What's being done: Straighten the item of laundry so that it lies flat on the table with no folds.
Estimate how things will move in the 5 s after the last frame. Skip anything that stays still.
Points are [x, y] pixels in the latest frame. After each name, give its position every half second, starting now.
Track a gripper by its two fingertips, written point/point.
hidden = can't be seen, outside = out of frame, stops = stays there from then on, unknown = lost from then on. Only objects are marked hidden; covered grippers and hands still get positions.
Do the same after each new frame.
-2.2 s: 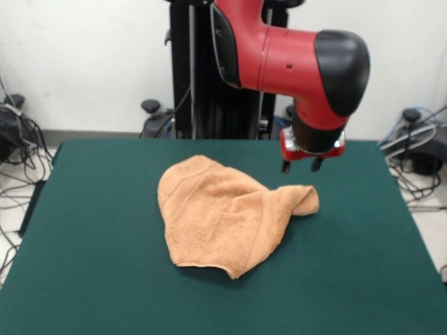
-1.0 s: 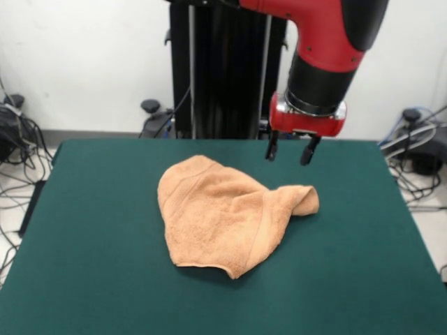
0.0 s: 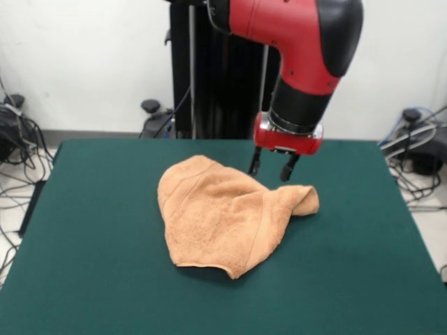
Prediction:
gripper: [283, 178]/[260, 175] [286, 172]/[265, 169] [281, 176]/[260, 173] [261, 178]/[241, 174] [283, 181]/[263, 178] [317, 197]/[296, 193] [325, 218]/[303, 214] [317, 219]/[296, 214] [313, 202]/[292, 197] [309, 205]/[288, 199] [297, 205]/[277, 199]

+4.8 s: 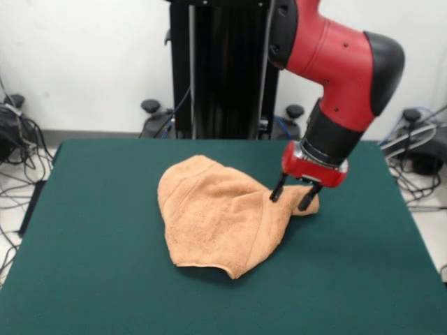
gripper: [302, 208]/[281, 202] [296, 203]/[277, 198] [294, 203]/[275, 198] [300, 203]/[282, 198] [305, 203]/[287, 198] [300, 206]/[282, 200] [296, 208]/[278, 201] [297, 208]/[278, 202] [297, 208]/[278, 202] [297, 208]/[278, 202] [287, 205]/[287, 205]

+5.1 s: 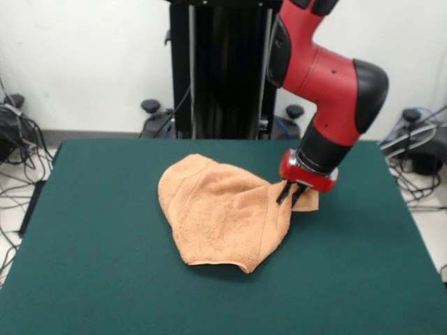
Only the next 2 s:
orange towel: [228, 211] [228, 211] [228, 211] [231, 210] [243, 211]
gripper: [287, 205]/[287, 205] [287, 205]/[287, 205] [287, 205]/[286, 205] [289, 199]/[289, 199] [305, 187]/[305, 187]

